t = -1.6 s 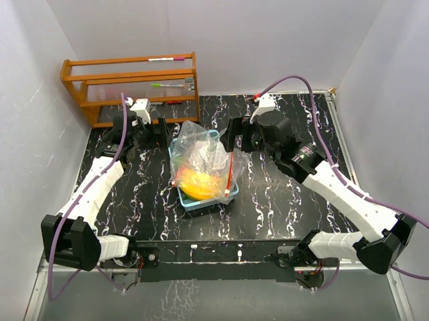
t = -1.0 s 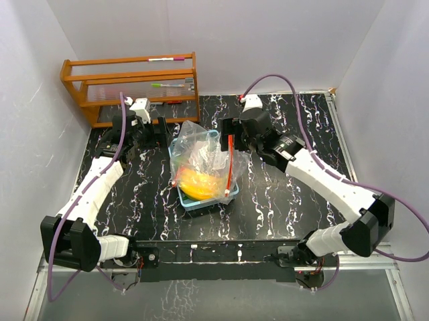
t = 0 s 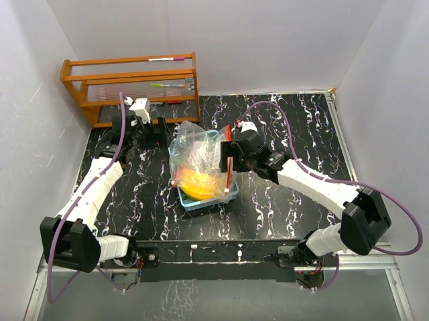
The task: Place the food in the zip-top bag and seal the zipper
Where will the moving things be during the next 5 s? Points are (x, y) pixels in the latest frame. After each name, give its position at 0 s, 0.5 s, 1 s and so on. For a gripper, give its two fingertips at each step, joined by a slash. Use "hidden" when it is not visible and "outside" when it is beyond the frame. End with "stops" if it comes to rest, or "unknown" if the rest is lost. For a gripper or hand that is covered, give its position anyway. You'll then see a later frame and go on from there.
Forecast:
clear zip-top bag with orange zipper: (201, 162) (221, 153) (241, 143) (259, 133) (271, 120) (249, 122) (217, 129) (186, 137) (172, 154) (173, 177) (173, 178)
crumpled clear plastic bag: (198, 156) (217, 150) (236, 144) (253, 136) (263, 127) (245, 131) (219, 139) (194, 147) (188, 155) (192, 159) (193, 155)
light blue plastic basket: (203, 171) (203, 171) (203, 171) (206, 170) (216, 170) (224, 170) (232, 171) (239, 172) stops
yellow banana bunch: (202, 185) (202, 185) (202, 185) (205, 184) (214, 184) (221, 184) (229, 185) (235, 186) stops
dark purple grape bunch: hidden hidden hidden (210, 160) (220, 160) (229, 161) (237, 163) (245, 164) hidden hidden (245, 164)
robot's left gripper: (150, 137)/(172, 137) (150, 145)/(172, 141) (157, 152)/(176, 145) (165, 160)/(182, 153) (181, 169)/(198, 162) (210, 166)/(228, 161) (169, 142)/(193, 138) (120, 145)/(146, 138) (140, 152)/(167, 149) (153, 160)/(178, 155) (166, 169)/(187, 164)
robot's right gripper: (220, 165)/(243, 163) (231, 162)/(233, 162) (260, 141)/(262, 141) (284, 141)/(286, 142) (294, 129)/(296, 130) (301, 124)/(303, 125) (279, 118)/(281, 119) (206, 138)/(208, 138) (190, 153)/(194, 153) (191, 151)/(205, 150) (208, 147)/(224, 145)

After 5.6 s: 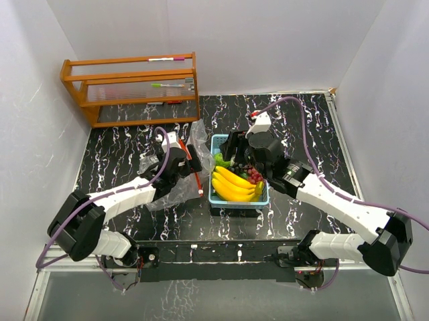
clear zip-top bag with orange zipper: (172, 178) (171, 177) (169, 171) (167, 166) (168, 163) (179, 156) (181, 155) (181, 155) (183, 155) (185, 156) (186, 159)
robot's left gripper: (179, 164)/(199, 159) (184, 163)/(195, 160) (188, 164)/(190, 164) (171, 156)/(172, 156) (183, 155)/(184, 155) (186, 149)/(187, 149) (186, 148)/(187, 148) (186, 149)/(187, 149) stops
robot's right gripper: (221, 145)/(239, 144) (223, 147)/(241, 146) (225, 148)/(243, 148) (218, 167)/(233, 163) (190, 178)/(202, 169) (186, 173)/(199, 166) (183, 172)/(196, 166) (182, 170)/(196, 164) (182, 165)/(197, 161) (182, 163)/(198, 160) (188, 162)/(191, 161)

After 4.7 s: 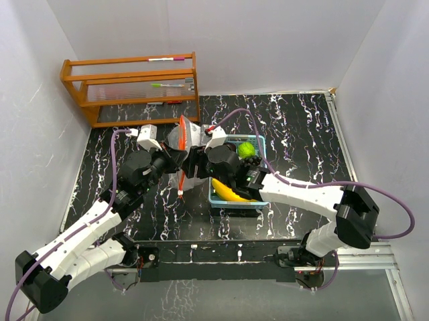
clear zip-top bag with orange zipper: (185, 156) (188, 161) (193, 160) (189, 158) (166, 150) (162, 148) (168, 150) (170, 151) (171, 152) (173, 153) (175, 154)
crumpled clear plastic bag: (199, 155) (199, 153) (199, 151) (199, 150) (197, 153) (198, 156) (199, 160) (199, 163) stops
yellow banana bunch: (235, 186) (235, 186) (235, 186) (235, 186) (235, 186) (235, 186) (235, 186) (235, 186) (235, 186) (235, 181) (226, 162)
robot's left gripper: (186, 151)/(187, 151) (186, 154)/(187, 154) (179, 162)/(180, 162) (157, 155)/(159, 155) (149, 154)/(150, 154) (150, 151)/(151, 151) (156, 153)/(157, 153) (157, 153)/(159, 153) (157, 155)/(159, 154) (158, 155)/(160, 155) (162, 155)/(163, 155)
robot's right gripper: (182, 164)/(196, 161) (194, 160)/(196, 160) (219, 154)/(221, 154) (226, 160)/(228, 160) (223, 161)/(240, 159) (254, 190)/(272, 193) (255, 194)/(272, 199) (250, 187)/(264, 191) (254, 187)/(264, 190) (260, 181)/(266, 183) (254, 160)/(260, 161)

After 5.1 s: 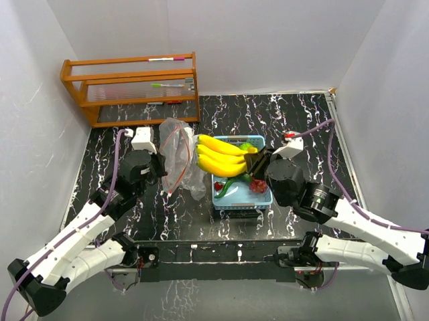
clear zip-top bag with orange zipper: (176, 154) (175, 154) (174, 153) (170, 154) (163, 157) (156, 154) (158, 154) (163, 155) (167, 152) (172, 152) (182, 165)
yellow banana bunch: (223, 156) (209, 151) (197, 147) (198, 149) (202, 154) (205, 161) (201, 162) (196, 160) (191, 155) (187, 154) (185, 170)
robot's left gripper: (163, 156)/(164, 156) (168, 155)/(169, 155) (173, 151)/(175, 151) (175, 150)/(176, 150) (181, 151)/(182, 151) (180, 148)/(181, 148) (188, 148)/(189, 148) (189, 154)/(191, 154) (197, 157)/(198, 157) (200, 156)/(200, 156) (194, 151)/(195, 151)
robot's right gripper: (247, 155)/(253, 156) (227, 148)/(232, 150) (216, 148)/(219, 151) (231, 156)/(235, 159) (226, 156)/(231, 158) (228, 163)/(234, 165) (221, 160)/(228, 162) (224, 158)/(231, 159) (209, 148)/(216, 148) (206, 154)/(213, 155) (214, 148)/(232, 152)

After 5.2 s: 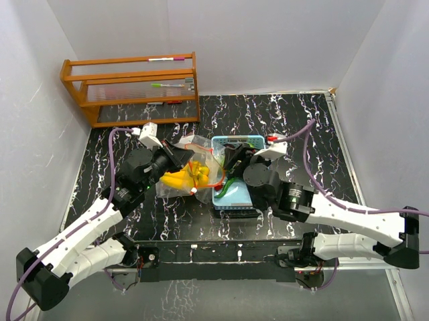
clear zip-top bag with orange zipper: (186, 171) (185, 169) (184, 167) (184, 167) (184, 168) (184, 169) (178, 169) (174, 169) (177, 173) (170, 175) (166, 176)
yellow banana bunch: (184, 176) (184, 175) (185, 175) (185, 175) (185, 175) (184, 175) (176, 175) (170, 176) (175, 178) (168, 182) (163, 183)
robot's left gripper: (193, 151)/(194, 151) (192, 149)/(193, 148) (189, 148)/(190, 147) (185, 147)/(187, 147) (183, 147)/(185, 147) (183, 147)/(184, 147) (174, 156)/(175, 156) (156, 156)/(158, 156) (161, 159)/(163, 159) (155, 156)/(157, 155) (158, 155)/(159, 155)
robot's right gripper: (227, 148)/(244, 152) (224, 163)/(239, 165) (214, 171)/(226, 171) (218, 175)/(230, 176) (218, 182)/(229, 181) (212, 183)/(227, 182) (204, 139)/(206, 139) (197, 146)/(198, 146) (210, 164)/(231, 160) (235, 160)/(258, 162) (235, 163)/(257, 165)

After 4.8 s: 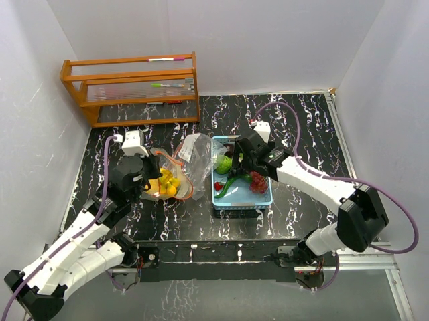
clear zip-top bag with orange zipper: (165, 177) (166, 176) (166, 176) (170, 175) (175, 171) (176, 171) (176, 171) (175, 172) (173, 173) (176, 171) (176, 171)
yellow banana bunch: (163, 183) (163, 183) (163, 183) (166, 181) (174, 177) stops
dark purple grape bunch: (246, 167) (246, 167) (245, 167) (242, 158) (226, 162) (210, 165) (195, 164) (182, 163) (181, 163) (180, 166) (180, 167)
robot's left gripper: (157, 156)/(159, 156) (158, 155)/(159, 155) (158, 155)/(159, 155) (160, 152)/(162, 152) (168, 148)/(170, 148) (170, 147)/(171, 147) (171, 149)/(173, 149) stops
robot's right gripper: (237, 160)/(259, 163) (236, 166)/(257, 169) (249, 163)/(251, 164) (247, 150)/(249, 150) (228, 157)/(230, 157) (210, 180)/(210, 178) (190, 166)/(191, 165) (174, 150)/(176, 148) (173, 148)/(186, 144) (201, 148)/(221, 144) (238, 182)/(259, 180)

